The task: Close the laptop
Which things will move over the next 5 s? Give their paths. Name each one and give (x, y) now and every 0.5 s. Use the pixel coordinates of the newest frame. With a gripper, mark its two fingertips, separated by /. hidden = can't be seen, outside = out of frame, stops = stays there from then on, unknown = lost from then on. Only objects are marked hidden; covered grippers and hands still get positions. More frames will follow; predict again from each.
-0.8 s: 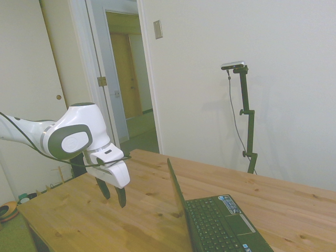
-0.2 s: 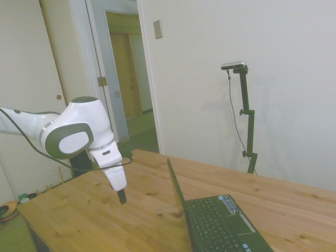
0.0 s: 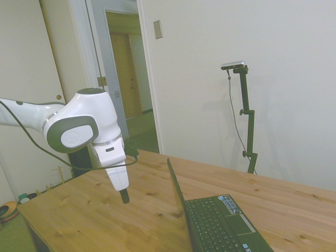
black laptop: (213, 222) (213, 222) (213, 222) (213, 222) (213, 222) (213, 221) (215, 221) (219, 220) (222, 220) (224, 223) (225, 225)
gripper: (126, 200)/(120, 185) (140, 203)/(138, 184) (152, 202)/(150, 181) (156, 200)/(154, 182) (162, 194)/(161, 186) (176, 190)/(176, 188) (196, 198)/(196, 198) (217, 209)/(217, 209) (234, 216)/(234, 216) (238, 216)/(238, 216) (240, 223)/(240, 223)

